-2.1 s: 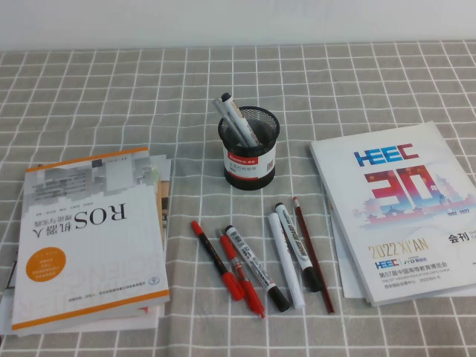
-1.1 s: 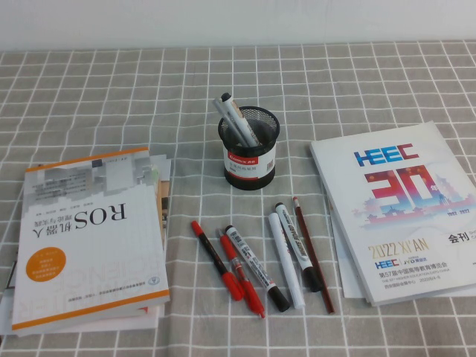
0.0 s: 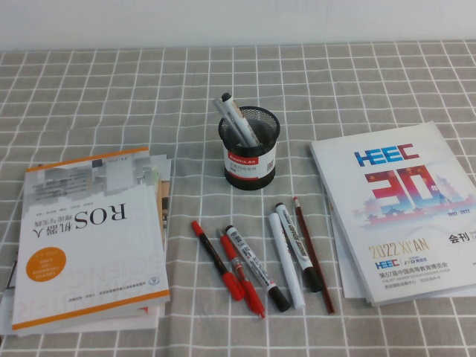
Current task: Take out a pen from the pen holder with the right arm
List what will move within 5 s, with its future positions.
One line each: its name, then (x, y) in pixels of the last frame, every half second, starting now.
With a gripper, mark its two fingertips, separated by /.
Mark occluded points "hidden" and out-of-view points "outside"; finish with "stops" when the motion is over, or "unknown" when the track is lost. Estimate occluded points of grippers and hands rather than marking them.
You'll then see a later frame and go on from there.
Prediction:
black robot gripper: outside outside (348, 218)/(342, 192) (269, 188)/(262, 169) (233, 157)/(233, 128) (221, 145)/(228, 112) (215, 145)/(227, 113) (219, 144)/(231, 113) (218, 140)/(231, 110) stops

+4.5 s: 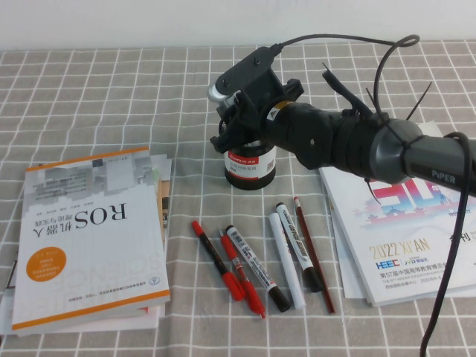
white marker with black cap: (249, 129) (249, 129) (249, 129) (249, 129) (249, 129) (249, 129) (249, 128) (249, 128) (252, 108) (262, 114) (280, 176)
black robot gripper: (213, 144)/(225, 112) (215, 142)/(227, 110) (217, 141)/(230, 108) (218, 140)/(231, 107) (218, 140)/(230, 108) (218, 140)/(229, 110) (218, 139)/(230, 109) (218, 137)/(231, 108) (217, 110)/(229, 78) (223, 102)/(236, 69) (243, 148)/(258, 118)

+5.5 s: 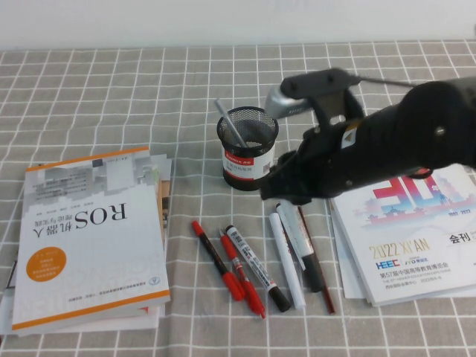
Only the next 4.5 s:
white marker with black cap: (299, 239) (279, 249) (269, 256) stops
black robot gripper: (263, 193)/(280, 167) (240, 202)/(262, 182) (229, 210)/(252, 194) (234, 210)/(255, 192) (284, 212)/(287, 186) (396, 281)/(375, 242) (449, 309)/(432, 265) outside outside outside

